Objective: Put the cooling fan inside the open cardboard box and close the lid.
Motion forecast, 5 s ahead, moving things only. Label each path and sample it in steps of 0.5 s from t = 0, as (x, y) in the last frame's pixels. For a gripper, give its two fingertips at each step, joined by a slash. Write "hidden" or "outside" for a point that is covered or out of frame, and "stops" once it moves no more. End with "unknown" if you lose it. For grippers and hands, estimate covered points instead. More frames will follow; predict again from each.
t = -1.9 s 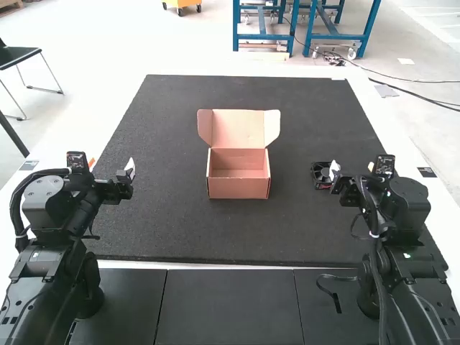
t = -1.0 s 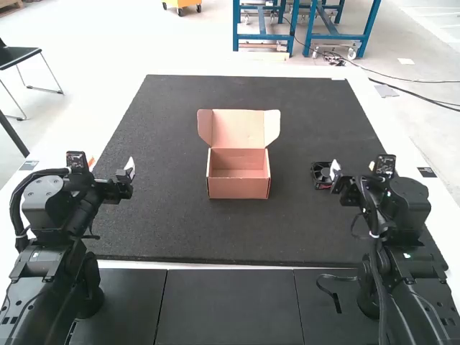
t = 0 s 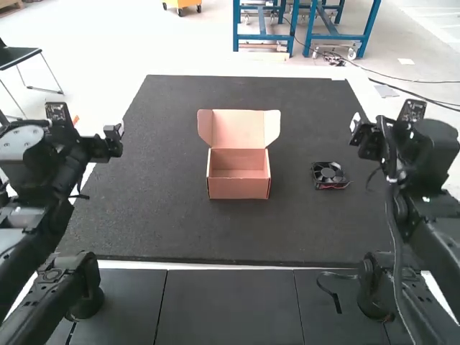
robot's left gripper: (78, 119)/(118, 118) (99, 110)/(134, 109) (108, 102)/(141, 101) (135, 125)/(165, 126) (138, 125)/(168, 126) (140, 128)/(169, 129) (142, 130)/(170, 131) (156, 139)/(181, 140) stops
robot's right gripper: (357, 118)/(396, 123) (354, 121)/(391, 125) (343, 136)/(377, 137) (361, 162)/(394, 163) (354, 171)/(384, 170) (350, 168)/(378, 166) (347, 166)/(374, 165) (338, 169)/(364, 168) (337, 169)/(363, 168) (338, 171)/(364, 170) (340, 175)/(366, 174)

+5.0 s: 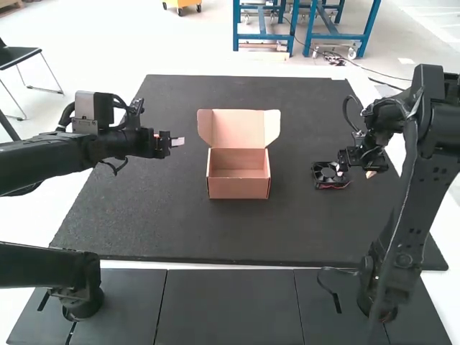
black cooling fan: (329, 175) (330, 175) (332, 176) (333, 148) (331, 124) (297, 122) (262, 127) (246, 133) (235, 150) (235, 155) (232, 157)
robot's left gripper: (156, 139)/(181, 140) (156, 133)/(181, 134) (156, 133)/(181, 135) (154, 131)/(179, 132) (147, 132)/(174, 134) (142, 136)/(170, 137) (138, 136)/(168, 137) (136, 131)/(166, 132) (134, 126)/(164, 126) (133, 132)/(163, 132) (135, 137)/(164, 138)
robot's right gripper: (340, 175)/(366, 174) (343, 175)/(359, 175) (344, 175)/(344, 175) (340, 167)/(341, 167) (349, 126)/(349, 126) (318, 123)/(318, 123) (282, 132)/(282, 132) (266, 135)/(266, 135) (256, 151)/(256, 151) (251, 153)/(251, 153) (249, 156)/(249, 156)

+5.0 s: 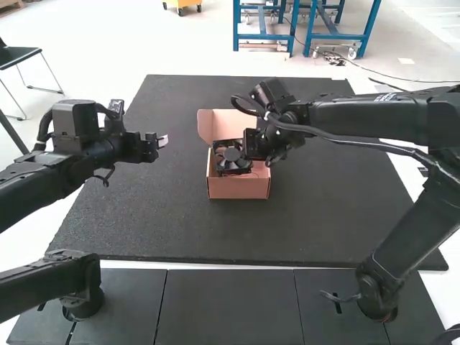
black cooling fan: (232, 157) (239, 149) (239, 155) (237, 159) (236, 161) (236, 167) (236, 167) (239, 177) stops
robot's left gripper: (135, 137)/(164, 138) (145, 142)/(173, 147) (145, 140)/(173, 146) (145, 139)/(173, 145) (144, 137)/(172, 143) (142, 135)/(172, 141) (142, 135)/(172, 141) (142, 134)/(171, 140) (140, 128)/(170, 133) (143, 113)/(173, 115) (145, 117)/(176, 119)
robot's right gripper: (249, 156)/(249, 156) (256, 147)/(256, 147) (254, 154)/(254, 154) (253, 157)/(253, 157) (252, 159)/(252, 159) (252, 166)/(252, 166) (252, 166)/(252, 166) (249, 169)/(253, 169) (238, 156)/(256, 157) (246, 119)/(266, 117) (290, 118)/(310, 116)

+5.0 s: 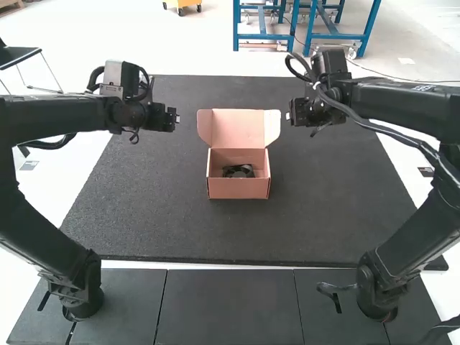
robot's left gripper: (145, 117)/(176, 119) (160, 120)/(190, 124) (157, 116)/(187, 118) (159, 123)/(188, 126) (161, 121)/(190, 123) (167, 120)/(196, 122) (174, 120)/(202, 122) (174, 120)/(202, 122) (175, 120)/(203, 122) (181, 121)/(209, 124) (181, 123)/(208, 125)
robot's right gripper: (290, 118)/(310, 116) (285, 118)/(304, 116) (279, 121)/(296, 120) (277, 116)/(294, 115) (275, 115)/(293, 114) (273, 112)/(290, 112) (273, 117)/(282, 118) (275, 117)/(278, 117) (276, 117)/(276, 117) (267, 117)/(267, 117) (267, 127)/(267, 127)

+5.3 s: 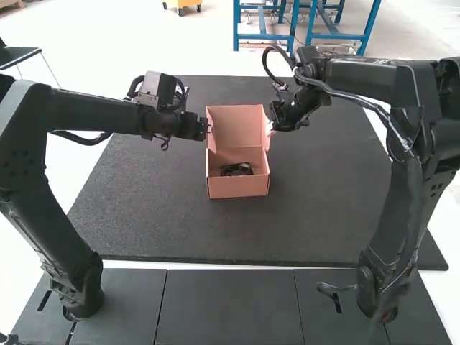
cardboard box with hinged lid: (238, 152) (237, 153) (236, 156) (236, 160) (236, 162) (236, 164) (236, 165) (236, 165) (236, 168) (236, 171) (236, 173)
robot's left gripper: (180, 126)/(208, 128) (178, 123)/(206, 126) (177, 125)/(205, 128) (173, 122)/(202, 126) (170, 118)/(200, 121) (170, 115)/(200, 117) (180, 113)/(209, 117) (183, 115)/(211, 119) (187, 130)/(214, 136) (189, 138)/(216, 145) (191, 155)/(217, 162)
robot's right gripper: (268, 133)/(268, 133) (259, 139)/(259, 139) (263, 149)/(263, 149) (266, 159)/(266, 159) (268, 171)/(268, 171) (256, 153)/(279, 147) (257, 117)/(283, 113) (252, 113)/(278, 109) (252, 114)/(279, 110) (252, 118)/(278, 114) (252, 119)/(278, 115)

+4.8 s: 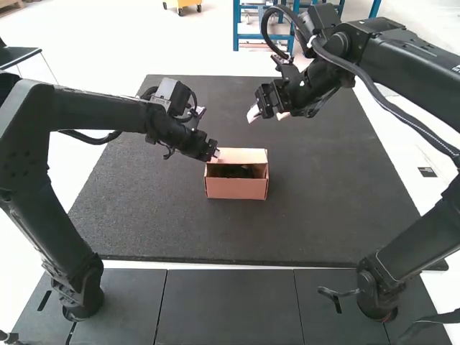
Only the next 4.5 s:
robot's left gripper: (191, 148)/(217, 155) (193, 158)/(218, 165) (193, 146)/(219, 152) (166, 124)/(195, 127) (124, 133)/(156, 134) (117, 151)/(150, 158) (121, 158)/(153, 170) (119, 159)/(152, 174) (96, 162)/(132, 165) (92, 162)/(129, 164)
robot's right gripper: (252, 119)/(278, 115) (252, 119)/(278, 115) (250, 114)/(276, 110) (263, 101)/(291, 98) (311, 131)/(343, 132) (332, 146)/(366, 144) (324, 161)/(359, 154) (323, 165)/(358, 156) (324, 164)/(359, 155) (340, 159)/(377, 160)

